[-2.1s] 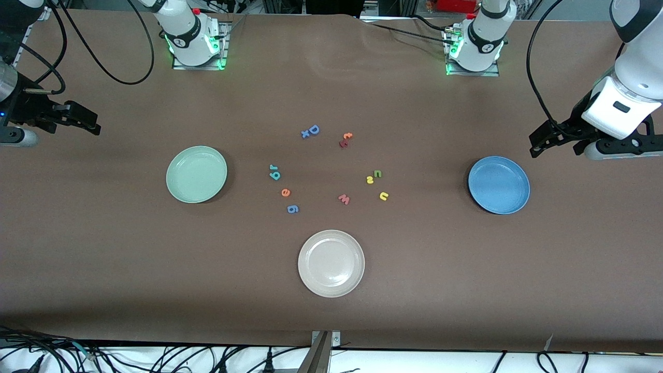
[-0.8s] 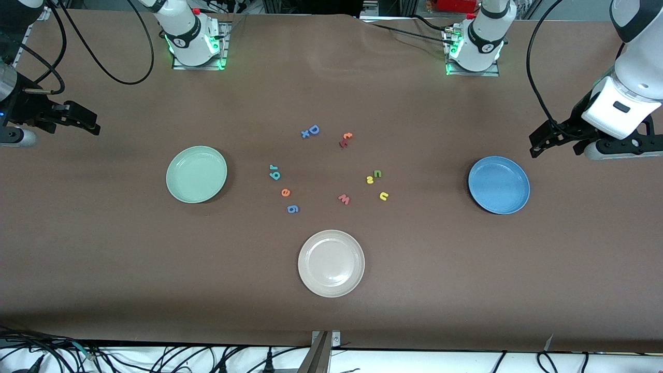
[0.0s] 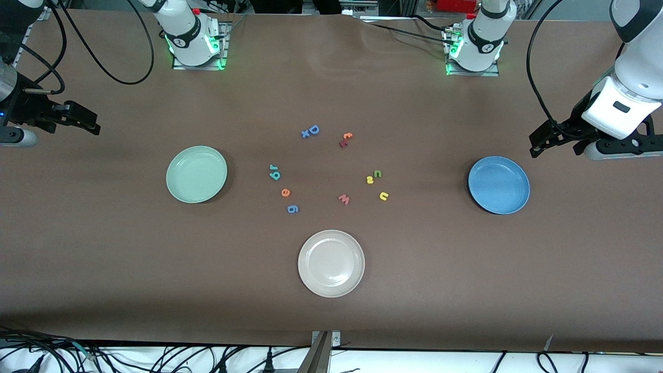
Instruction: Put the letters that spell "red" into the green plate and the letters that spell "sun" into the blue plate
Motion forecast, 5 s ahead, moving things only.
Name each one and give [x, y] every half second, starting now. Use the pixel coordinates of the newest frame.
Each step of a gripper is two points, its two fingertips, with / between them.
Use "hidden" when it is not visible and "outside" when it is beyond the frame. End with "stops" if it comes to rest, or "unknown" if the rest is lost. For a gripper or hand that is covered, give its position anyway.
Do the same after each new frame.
orange letter e: [286, 193] [286, 193] [286, 193] [286, 193] [286, 193] [286, 193] [286, 193] hidden hidden [281, 193] [263, 196]
robot's left gripper: [533, 153]/[571, 150] [534, 153]/[572, 151] [533, 154]/[571, 151] [533, 155]/[571, 152] [521, 162]/[557, 160] [466, 169]/[500, 171] [425, 171]/[456, 176] [410, 171]/[439, 177] [398, 175]/[426, 183] [384, 178]/[410, 188] [380, 186]/[404, 199]
robot's right gripper: [58, 130]/[98, 132] [84, 123]/[122, 122] [153, 139]/[189, 134] [202, 162]/[235, 159] [239, 161]/[270, 161] [266, 178]/[293, 177] [267, 194]/[293, 194] [272, 194]/[293, 194] [275, 193]/[292, 194] [282, 192]/[290, 192] [260, 193]/[269, 193]

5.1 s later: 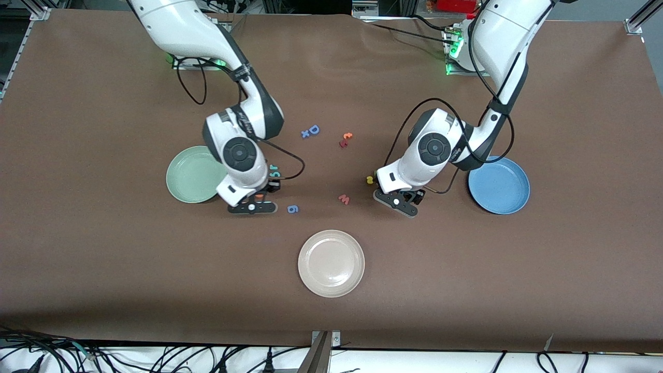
orange letter e: [260, 197] [241, 190] [222, 184] [202, 178] stops
robot's left gripper: [379, 187]/[403, 199] [377, 189]/[398, 203] [376, 190]/[397, 203] [374, 191]/[394, 205] [375, 192]/[393, 205] [375, 192]/[394, 205] [380, 195]/[393, 204] [381, 196]/[392, 203] [383, 197]/[391, 202] [389, 200]/[397, 205] [439, 196]/[448, 200]
robot's right gripper: [253, 193]/[262, 192] [210, 190]/[219, 189] [194, 177]/[203, 176] [186, 174]/[208, 173] [210, 172]/[238, 168] [246, 178]/[271, 176] [259, 178]/[282, 177] stops

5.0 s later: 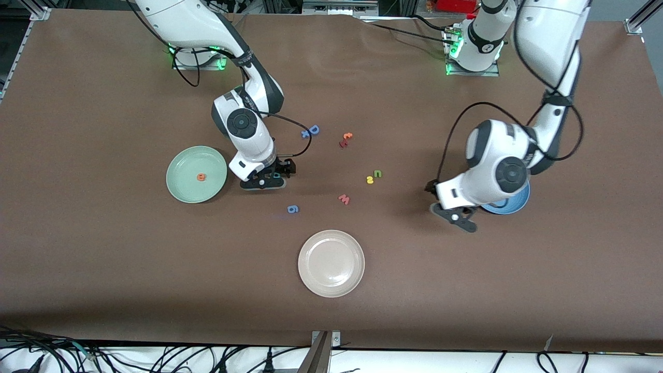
teal letter d: [275, 175] [275, 175] [275, 175] [275, 175] hidden hidden hidden hidden hidden hidden [205, 159]
robot's left gripper: [438, 196]/[447, 201] [462, 180]/[471, 184] [478, 174]/[487, 177] [482, 178]/[491, 180] [478, 178]/[498, 183] [469, 175]/[491, 183] [428, 166]/[456, 172] [383, 161]/[411, 163] [372, 168]/[398, 170] [366, 167]/[391, 170] [366, 168]/[388, 170]
robot's right gripper: [261, 177]/[287, 176] [262, 177]/[287, 176] [263, 177]/[286, 176] [268, 177]/[284, 176] [271, 177]/[281, 176] [262, 181]/[272, 180] [221, 179]/[232, 179] [196, 167]/[207, 168] [192, 154]/[208, 155] [178, 154]/[207, 157] [173, 161]/[203, 165]

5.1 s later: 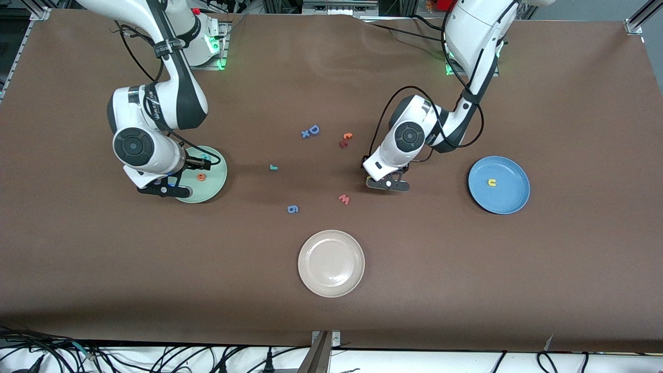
robot's left gripper: [366, 168]/[388, 170] [368, 170]/[383, 172] [369, 171]/[378, 172] [411, 183]/[419, 186] [467, 192]/[475, 196] [484, 184]/[491, 188] [479, 179]/[494, 188] [447, 178]/[470, 192] [403, 172]/[428, 180] [389, 177]/[414, 175] [377, 180]/[401, 174]
robot's right gripper: [172, 162]/[202, 166] [174, 166]/[205, 169] [216, 158]/[245, 164] [243, 157]/[270, 165] [249, 157]/[272, 165] [251, 157]/[273, 165] [258, 159]/[278, 167] [264, 160]/[280, 168] stops

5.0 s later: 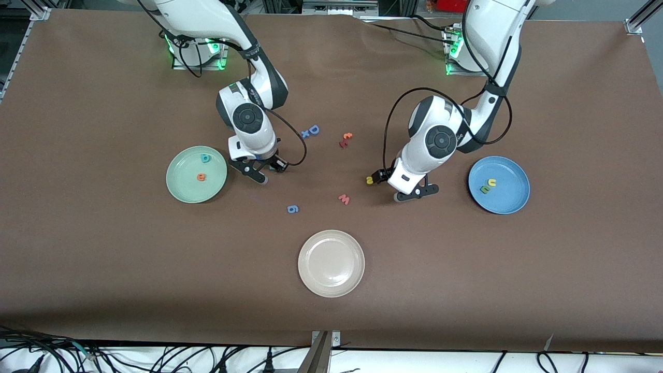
teal letter r: [273, 168] [273, 168] hidden hidden hidden hidden hidden [185, 173] stops
robot's left gripper: [377, 180]/[401, 174] [365, 179]/[389, 173] [360, 179]/[384, 173] [361, 178]/[385, 172] [360, 177]/[382, 171] [362, 177]/[376, 173] [363, 177]/[376, 174] [366, 177]/[372, 176] [367, 177]/[373, 176] [397, 189]/[403, 189] [473, 201]/[478, 203]
robot's right gripper: [266, 163]/[278, 170] [266, 163]/[278, 170] [269, 165]/[276, 169] [264, 166]/[271, 171] [206, 166]/[214, 169] [185, 162]/[194, 164] [172, 164]/[186, 167] [163, 164]/[191, 169] [154, 171]/[185, 175] [127, 143]/[164, 145] [85, 145]/[124, 146]

